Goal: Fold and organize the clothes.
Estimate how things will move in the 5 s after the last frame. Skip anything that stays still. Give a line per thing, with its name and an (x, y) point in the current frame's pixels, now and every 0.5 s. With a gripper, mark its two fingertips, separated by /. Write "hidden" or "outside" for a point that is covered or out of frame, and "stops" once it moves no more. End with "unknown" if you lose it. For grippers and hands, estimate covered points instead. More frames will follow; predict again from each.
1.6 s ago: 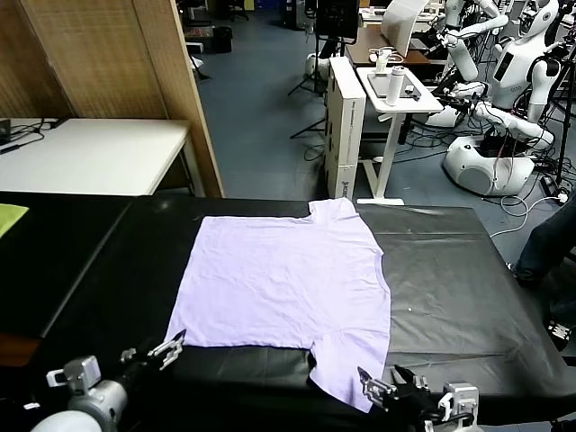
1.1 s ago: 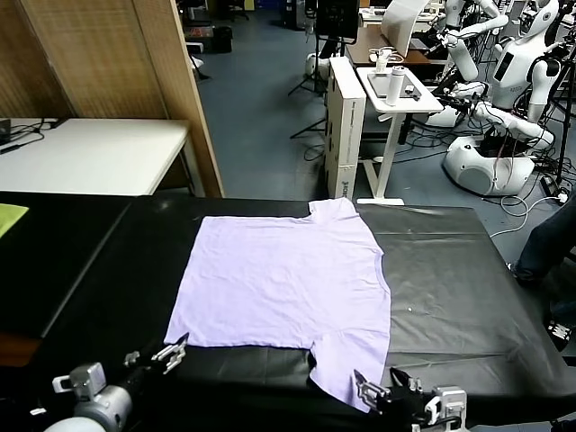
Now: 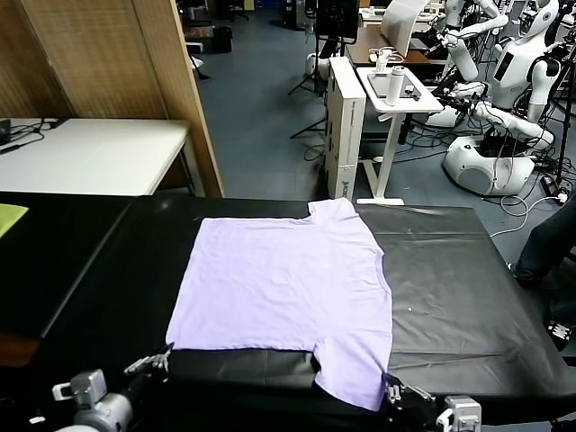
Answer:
lavender T-shirt: (291, 295) (294, 289) (297, 282) (299, 277) (299, 275) (299, 275) (299, 275) (299, 275) (296, 284) (293, 295) (290, 306)
robot's left gripper: (173, 346)/(177, 345) (169, 348)/(173, 347) (179, 299)/(183, 298) (191, 285)/(194, 284) (194, 283)/(197, 282) (177, 288)/(204, 281) (172, 307)/(204, 300) (181, 307)/(199, 303) (179, 313)/(183, 313) (171, 345)/(174, 344) (139, 355)/(178, 345)
robot's right gripper: (391, 386)/(388, 387) (392, 346)/(388, 346) (393, 308)/(390, 308) (393, 293)/(390, 293) (386, 291)/(381, 291) (408, 314)/(372, 319) (403, 331)/(367, 337) (391, 333)/(380, 335) (402, 346)/(398, 347) (405, 351)/(392, 354) (415, 331)/(376, 340)

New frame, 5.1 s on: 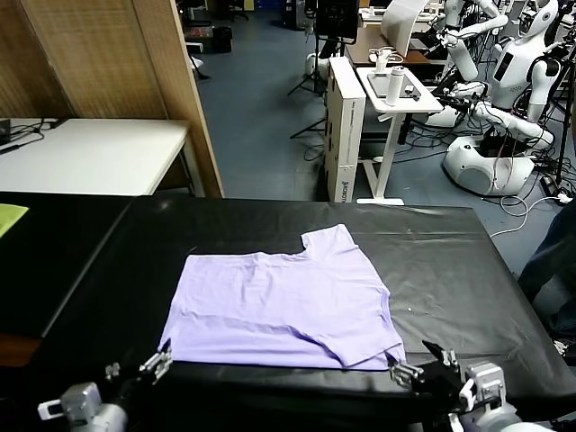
robot's left gripper: (136, 350)/(175, 339) (151, 287)/(185, 279) (174, 245)/(203, 237) (181, 250)/(209, 243) (182, 256)/(210, 249) (184, 260)/(206, 255) (191, 260)/(199, 258) (193, 256)/(195, 255) (185, 251)/(188, 250) (184, 258)/(187, 258) (185, 290)/(188, 289)
robot's right gripper: (414, 320)/(376, 329) (413, 252)/(380, 257) (384, 229)/(355, 233) (365, 232)/(337, 237) (362, 238)/(336, 242) (361, 241)/(339, 243) (352, 243)/(347, 244) (355, 226)/(353, 226) (368, 230)/(365, 231) (384, 258)/(381, 259) (380, 297)/(378, 298)

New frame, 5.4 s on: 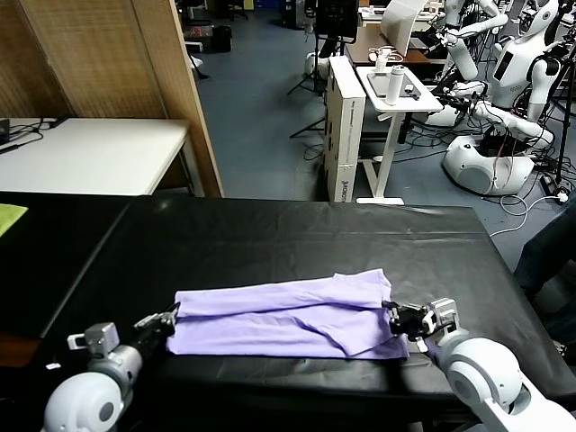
robot's left gripper: (181, 303)/(184, 303) (175, 311)/(180, 310) (152, 305)/(186, 297) (163, 297)/(195, 289) (172, 300)/(191, 295) (189, 287)/(192, 287) (191, 272)/(197, 271) (172, 286)/(199, 280) (166, 292)/(190, 285) (173, 301)/(196, 294) (186, 303)/(208, 297)
robot's right gripper: (382, 301)/(379, 302) (384, 299)/(371, 303) (395, 269)/(362, 277) (390, 262)/(359, 267) (380, 267)/(361, 270) (378, 269)/(375, 269) (378, 261)/(364, 262) (397, 256)/(364, 262) (405, 259)/(371, 264) stops

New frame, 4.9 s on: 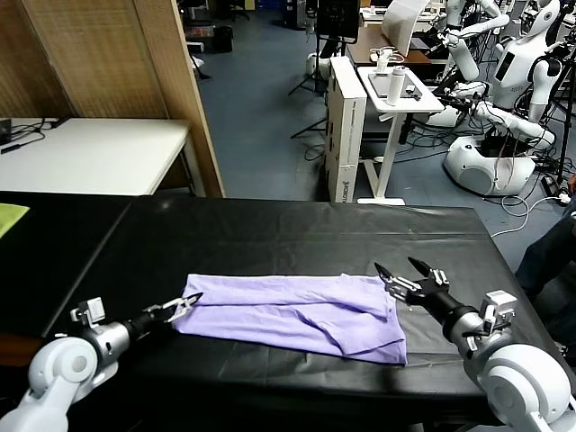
lavender T-shirt: (293, 312) (293, 312) (289, 312) (247, 307) (233, 304) (251, 304) (262, 304) (264, 306) stops
robot's left gripper: (184, 303)/(206, 297) (190, 305)/(211, 299) (201, 305)/(205, 303) (165, 294)/(168, 293) (138, 279)/(142, 278) (233, 288)/(236, 287) (280, 291)/(283, 290) (295, 295)/(298, 294) (299, 300)/(303, 299) (284, 296)/(310, 292) (238, 282)/(265, 277)
robot's right gripper: (404, 258)/(370, 264) (401, 259)/(367, 265) (398, 258)/(364, 265) (402, 259)/(368, 264) (409, 256)/(374, 261) (415, 278)/(378, 285) (408, 285)/(372, 293) (405, 287)/(368, 295) (402, 289)/(366, 298) (376, 289)/(343, 302) (339, 282)/(308, 292)

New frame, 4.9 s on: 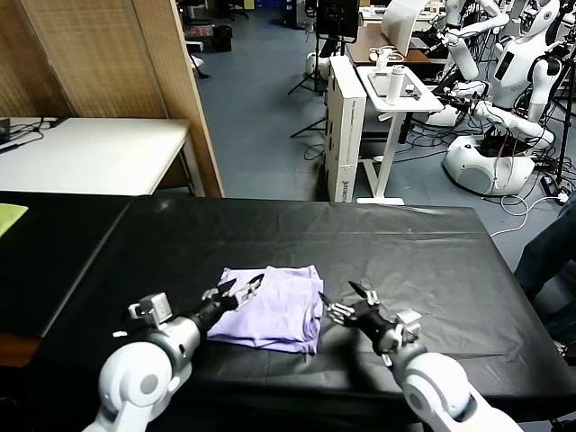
lavender T-shirt: (266, 308) (266, 308) (269, 307) (271, 306) (273, 306) (273, 306) (260, 302) (243, 295) (226, 287) (209, 280) (229, 288)
robot's left gripper: (244, 280)/(271, 276) (224, 287)/(251, 281) (219, 289)/(247, 283) (211, 283)/(236, 276) (216, 293)/(239, 283) (222, 295)/(241, 283) (230, 290)/(232, 288) (179, 274)/(182, 273) (115, 239)/(120, 239) (195, 254)/(199, 254) (283, 280)/(289, 279)
robot's right gripper: (346, 282)/(315, 292) (325, 281)/(302, 288) (319, 281)/(313, 283) (344, 270)/(313, 278) (349, 264)/(318, 272) (350, 265)/(319, 274) (353, 265)/(322, 274) (362, 263)/(330, 271) (359, 264)/(328, 271) (364, 266)/(333, 273) (361, 269)/(330, 276)

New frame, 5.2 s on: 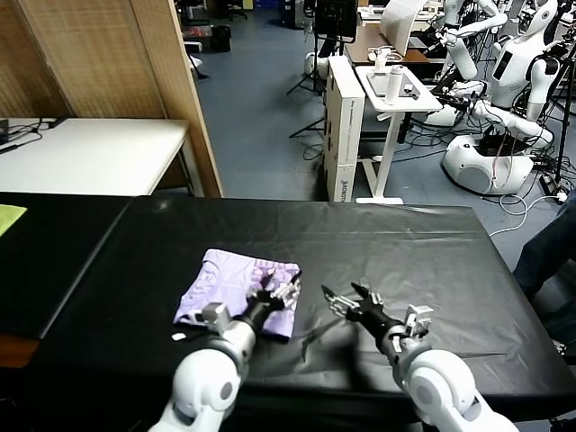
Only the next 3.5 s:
lavender T-shirt: (240, 293) (242, 293) (261, 293) (295, 290) stops
robot's left gripper: (286, 282)/(306, 281) (232, 259)/(265, 258) (211, 262)/(245, 260) (208, 266)/(241, 264) (209, 273)/(242, 271) (196, 274)/(231, 273) (188, 303)/(225, 305) (186, 324)/(224, 327)
robot's right gripper: (352, 280)/(321, 283) (310, 297)/(282, 296) (296, 296)/(293, 295) (345, 282)/(337, 284) (367, 270)/(337, 284) (389, 244)/(353, 256) (440, 285)/(396, 294) (438, 320)/(395, 328)

